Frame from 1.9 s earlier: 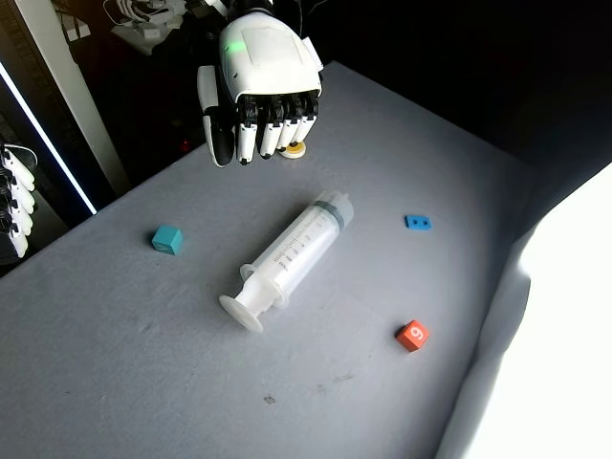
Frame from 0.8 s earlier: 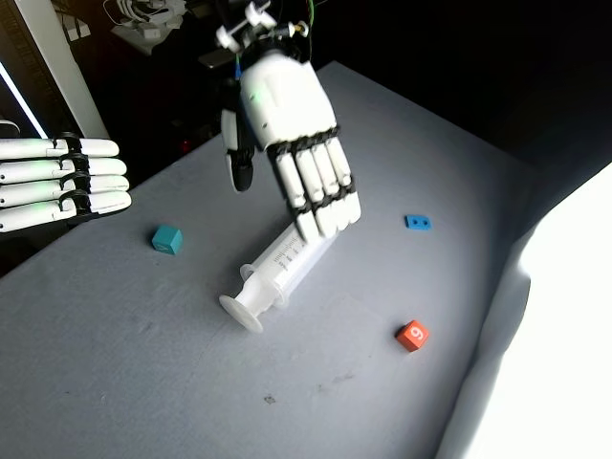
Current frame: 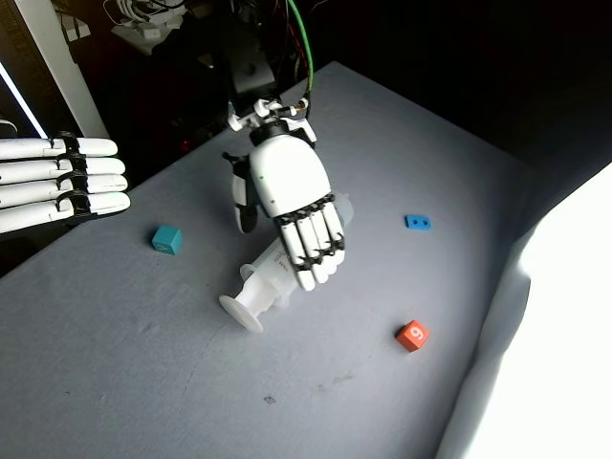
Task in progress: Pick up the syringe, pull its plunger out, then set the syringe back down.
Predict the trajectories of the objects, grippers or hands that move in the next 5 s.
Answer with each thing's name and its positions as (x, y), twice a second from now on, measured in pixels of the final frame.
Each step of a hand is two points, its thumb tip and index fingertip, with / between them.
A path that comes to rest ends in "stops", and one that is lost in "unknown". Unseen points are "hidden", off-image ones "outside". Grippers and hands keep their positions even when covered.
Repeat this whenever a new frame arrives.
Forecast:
large translucent plastic syringe: (289, 258) (289, 258) (286, 255) (271, 252) (256, 248) (259, 241) (262, 237) (253, 237) (236, 241) (218, 245) (185, 264)
left white robot hand: (15, 127)/(117, 147) (38, 144)/(136, 189) (66, 190)/(159, 286) (84, 217)/(172, 315) (101, 243)/(185, 344) (167, 255)/(256, 294) (205, 259)/(285, 292) (205, 265)/(273, 299) (185, 274)/(243, 304) (165, 282)/(213, 309) (112, 306)/(153, 340)
right white robot hand: (246, 231)/(308, 290) (265, 242)/(323, 293) (264, 247)/(320, 292) (249, 243)/(303, 279) (233, 240)/(285, 267) (237, 227)/(295, 259) (239, 222)/(300, 255) (233, 219)/(294, 256) (221, 217)/(282, 259) (210, 215)/(270, 261) (198, 213)/(256, 264)

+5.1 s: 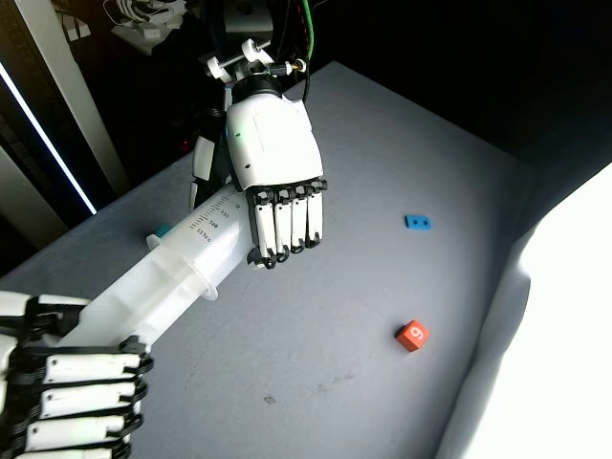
large translucent plastic syringe: (178, 269) (158, 290) (165, 289) (223, 291) (229, 287) (286, 260) (290, 250) (275, 248) (270, 251) (270, 254) (270, 257)
left white robot hand: (100, 312)/(140, 348) (48, 347)/(92, 384) (46, 354)/(87, 393) (64, 307)/(136, 439) (50, 266)/(131, 441) (52, 267)/(132, 439) (52, 266)/(130, 438) (53, 267)/(131, 433) (54, 268)/(133, 428) (56, 272)/(133, 427) (58, 278)/(132, 427)
right white robot hand: (195, 212)/(253, 265) (197, 211)/(256, 265) (208, 211)/(268, 260) (239, 213)/(301, 251) (243, 214)/(305, 251) (283, 205)/(340, 228) (286, 202)/(337, 221) (272, 203)/(322, 223) (266, 207)/(314, 226) (262, 211)/(315, 235) (259, 215)/(318, 245)

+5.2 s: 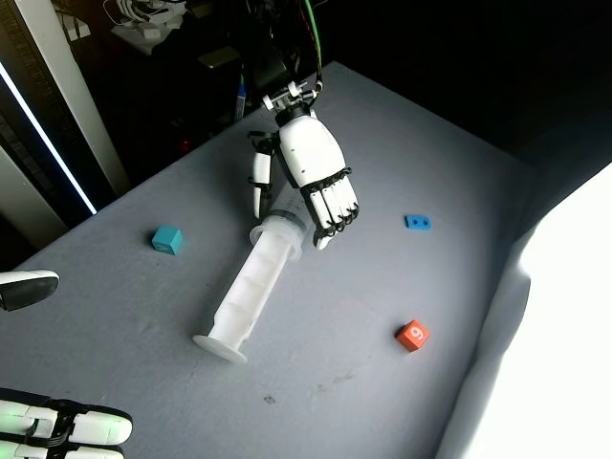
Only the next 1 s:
left white robot hand: (58, 280)/(132, 427) (59, 285)/(97, 401) (60, 318)/(43, 374)
right white robot hand: (258, 217)/(319, 249) (235, 197)/(292, 217) (234, 180)/(269, 181)

